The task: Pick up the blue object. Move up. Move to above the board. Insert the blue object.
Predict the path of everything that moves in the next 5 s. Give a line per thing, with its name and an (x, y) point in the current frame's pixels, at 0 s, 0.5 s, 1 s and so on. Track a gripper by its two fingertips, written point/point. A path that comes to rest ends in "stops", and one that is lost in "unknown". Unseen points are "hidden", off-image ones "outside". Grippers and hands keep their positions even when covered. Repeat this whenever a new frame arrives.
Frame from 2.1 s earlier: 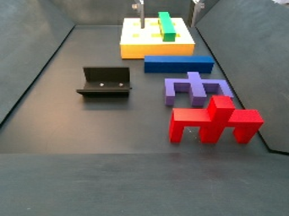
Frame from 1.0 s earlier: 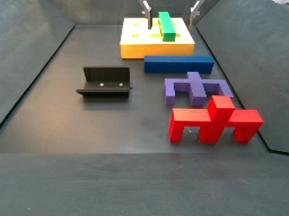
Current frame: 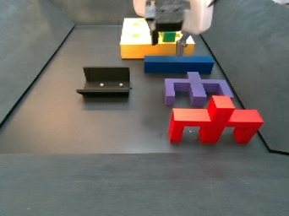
blue rectangular bar: (179, 64) (179, 64) (179, 64) (179, 64) (179, 64) (179, 64) (179, 65) (179, 65) (178, 65) (176, 64) (175, 60)
gripper: (155, 44)/(177, 54) (159, 45)/(172, 59) (163, 44)/(166, 59) (175, 48)/(175, 63) (172, 53)/(174, 66) (173, 54)/(177, 68) (177, 55)/(181, 69) (178, 59)/(180, 66) (177, 59)/(179, 66) (176, 59)/(177, 66) (173, 59)/(175, 66)

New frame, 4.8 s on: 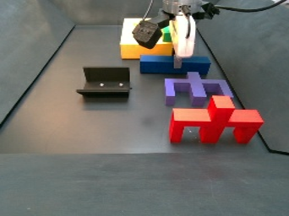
blue rectangular bar: (175, 64) (176, 52) (182, 9) hidden hidden hidden hidden hidden hidden hidden hidden
gripper: (174, 59)/(176, 66) (175, 48)/(177, 54) (181, 6)/(184, 9) outside outside outside outside outside outside outside outside

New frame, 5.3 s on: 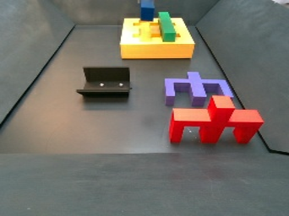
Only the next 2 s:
blue rectangular bar: (147, 5) (148, 18) (147, 25) stops
gripper: (139, 1)/(150, 1) (141, 14)/(151, 14) (140, 21)/(150, 21) (138, 22)/(149, 22) (138, 23)/(149, 23)

